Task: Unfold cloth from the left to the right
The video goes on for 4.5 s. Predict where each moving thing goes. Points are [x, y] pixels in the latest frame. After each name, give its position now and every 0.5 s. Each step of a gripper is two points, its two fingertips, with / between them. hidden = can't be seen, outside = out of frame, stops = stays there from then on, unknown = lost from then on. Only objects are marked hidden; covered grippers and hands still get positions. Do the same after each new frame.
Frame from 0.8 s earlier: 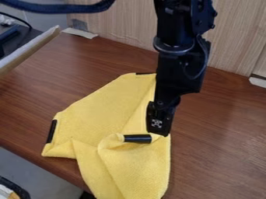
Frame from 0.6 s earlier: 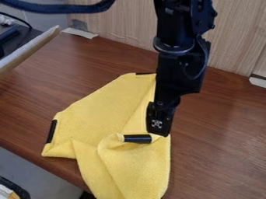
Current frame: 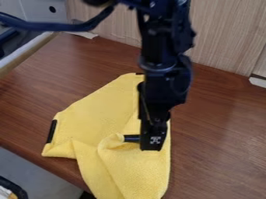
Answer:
yellow cloth with black tabs: [118, 139] [118, 139] [118, 139] [118, 139] [118, 139] [119, 139] [123, 138] [132, 138] [142, 141] [146, 142]
black robot gripper: [145, 121]/[150, 150] [124, 127]/[140, 156] [121, 131]/[138, 158] [122, 138]/[133, 156] [124, 143]/[129, 149] [136, 133]/[140, 139] [159, 119]/[163, 125] [203, 129]/[207, 135] [226, 147]/[230, 153] [232, 157]/[239, 166]

